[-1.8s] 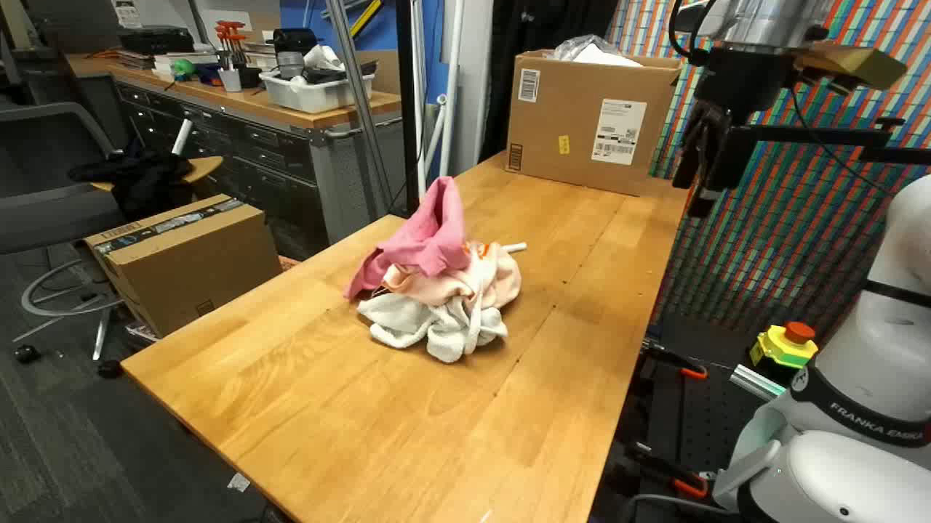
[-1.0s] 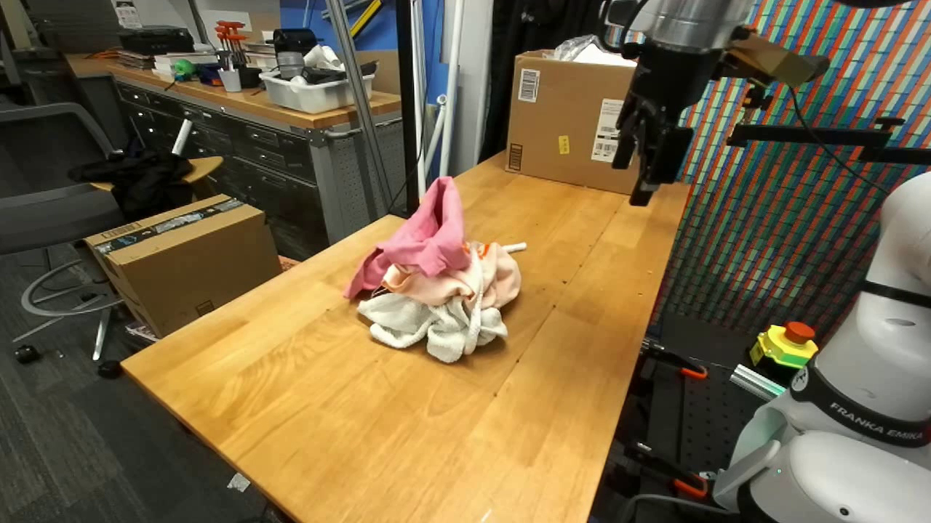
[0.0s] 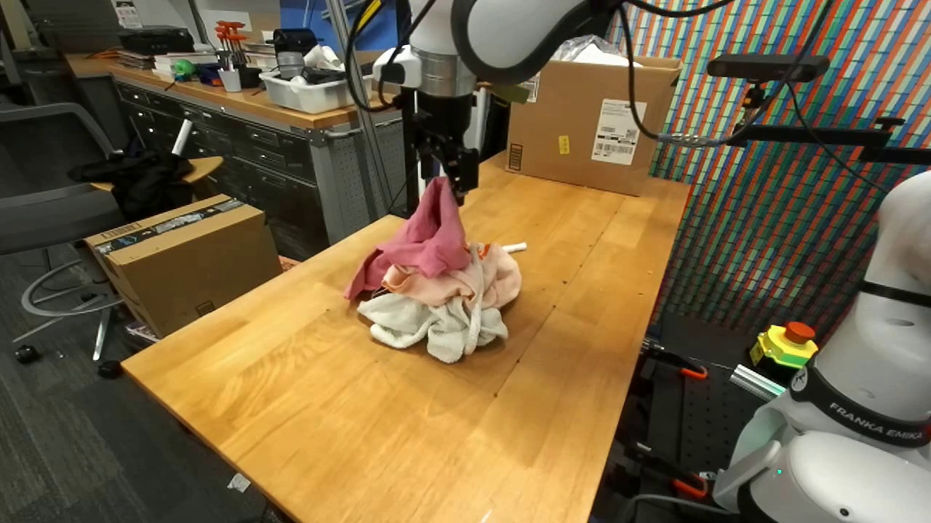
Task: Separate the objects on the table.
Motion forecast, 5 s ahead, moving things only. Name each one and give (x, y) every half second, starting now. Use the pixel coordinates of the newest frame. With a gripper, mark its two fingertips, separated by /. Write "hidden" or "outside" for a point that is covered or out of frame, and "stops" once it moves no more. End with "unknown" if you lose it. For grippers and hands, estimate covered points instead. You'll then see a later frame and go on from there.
pink cloth: (417, 244) (415, 247) (412, 251) (411, 255) (410, 258) (418, 228) (429, 187) (443, 147) (494, 130) (528, 131) (534, 153)
gripper: (427, 177)/(455, 204) (388, 181)/(417, 202) (417, 203)/(444, 210) (410, 218)/(437, 220) (416, 228)/(427, 229) (424, 227)/(426, 227) (422, 161)/(424, 162) (449, 94)/(449, 95) (495, 73)/(494, 74) (543, 67)/(542, 68) (554, 63)/(540, 74)

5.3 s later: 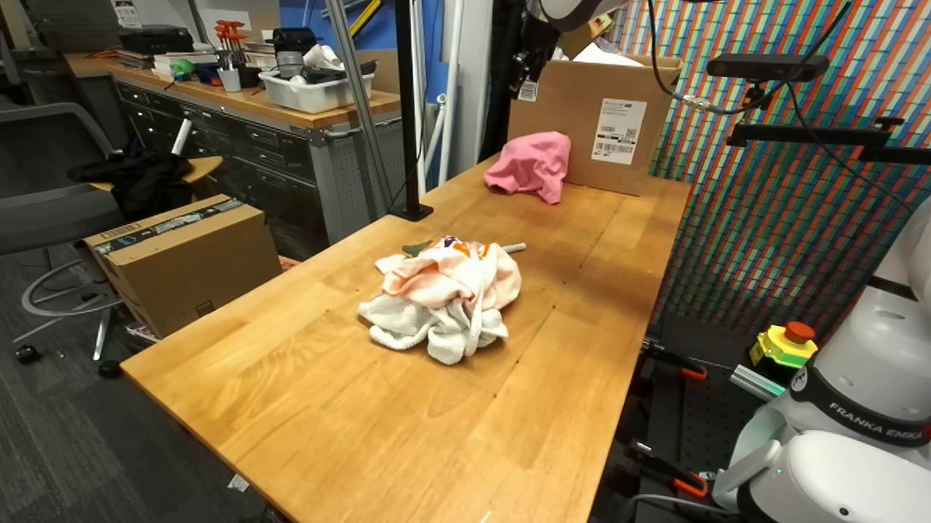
peach shirt with orange print: (452, 276) (452, 276) (452, 276) (452, 276) (452, 276) (449, 276) (449, 276) (449, 273) (439, 229) (431, 189) (422, 152)
gripper: (531, 80)/(513, 97) (467, 142)/(454, 162) (450, 209)/(451, 226) (472, 233)/(491, 240) (451, 246)/(472, 258) (431, 252)/(452, 271) (439, 261)/(454, 275) (449, 265)/(452, 268) (429, 198)/(430, 200) (422, 109)/(422, 111) (419, 45)/(418, 47)

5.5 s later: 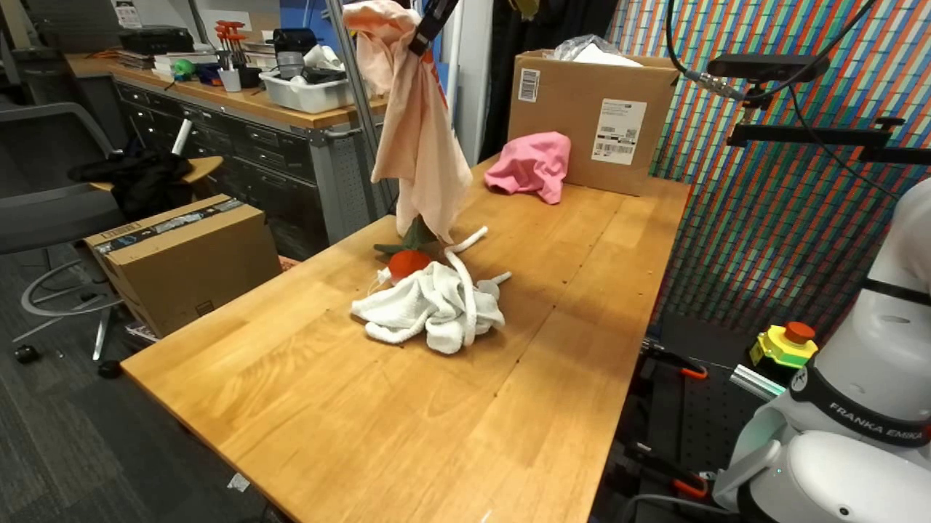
peach shirt with orange print: (415, 116) (362, 124) (310, 133) (238, 156) (194, 197) (212, 247) (273, 284) (289, 324) stops
red plush radish with green leaves: (409, 256) (402, 260) (395, 265) (388, 266) stops
gripper: (416, 47)/(414, 50) (371, 52)/(370, 55) (295, 55)/(295, 59) (210, 66)/(209, 70) (163, 108)/(162, 113) (197, 171)/(197, 175) (270, 207)/(271, 210) (274, 188)/(282, 208) (325, 133)/(329, 153) (389, 156)/(391, 172) (422, 207)/(426, 227)

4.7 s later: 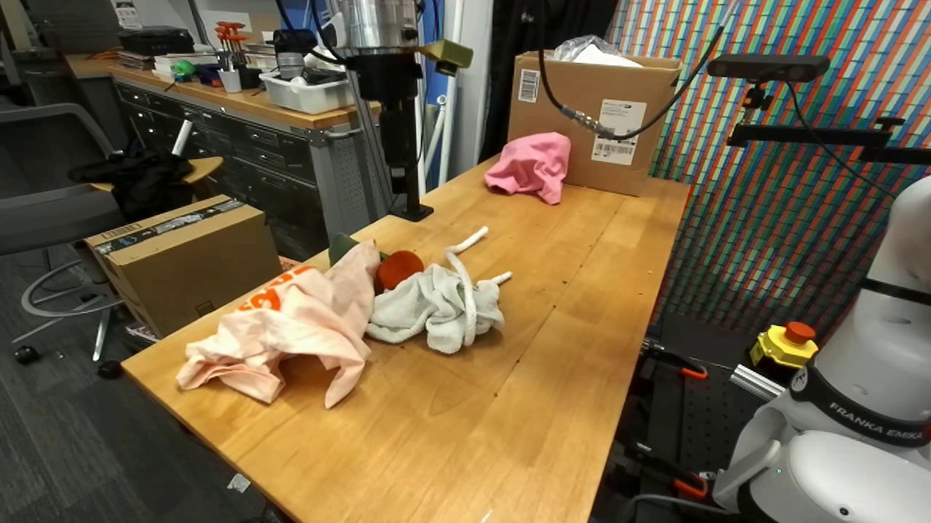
white towel: (431, 307) (431, 307) (431, 307) (431, 307) (431, 307) (431, 307) (431, 307) (431, 307) (433, 305) (436, 299) (444, 293)
white rope: (468, 279) (468, 279) (468, 279) (468, 279) (468, 279) (468, 279) (467, 279) (467, 279) (470, 275) (476, 250) (499, 211)
gripper: (400, 174)/(402, 191) (431, 217)/(436, 239) (448, 229)/(460, 249) (455, 230)/(482, 246) (439, 232)/(473, 247) (427, 245)/(464, 259) (431, 252)/(458, 262) (440, 258)/(446, 260) (441, 249)/(446, 251) (452, 205)/(456, 208) (485, 157)/(488, 160)

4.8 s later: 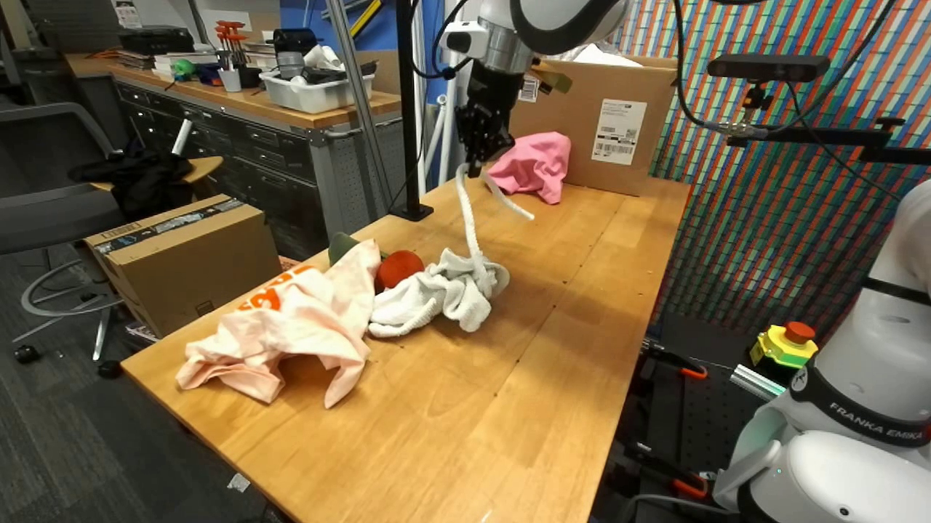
white rope: (484, 225) (518, 190) (544, 159) (576, 137) (588, 145) (572, 168) (557, 191) (542, 212) stops
gripper: (469, 172)/(472, 175) (511, 138)/(513, 141) (556, 110)/(558, 113) (600, 79)/(601, 82) (603, 97)/(604, 100) (574, 135)/(572, 137) (566, 168)/(564, 170) (553, 189)/(551, 191) (557, 192)/(554, 193) (561, 197)/(552, 202) (564, 191)/(542, 201)

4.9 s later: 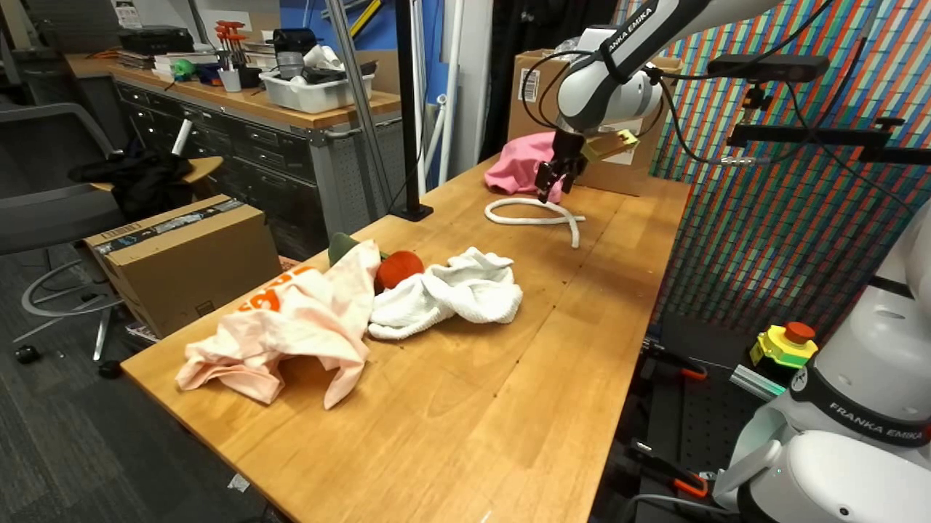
red plush radish with green leaves: (383, 264) (383, 264) (383, 264) (383, 264) (383, 264) (381, 264) (375, 264) (375, 267) (374, 269) (380, 249) (387, 230)
gripper: (564, 192)/(544, 201) (536, 189)/(515, 202) (487, 207)/(474, 223) (465, 216)/(464, 234) (445, 231)/(449, 251) (411, 243)/(420, 268) (392, 240)/(400, 266) (391, 247)/(398, 272) (392, 265)/(396, 282) (394, 264)/(395, 270) (398, 232)/(399, 236)

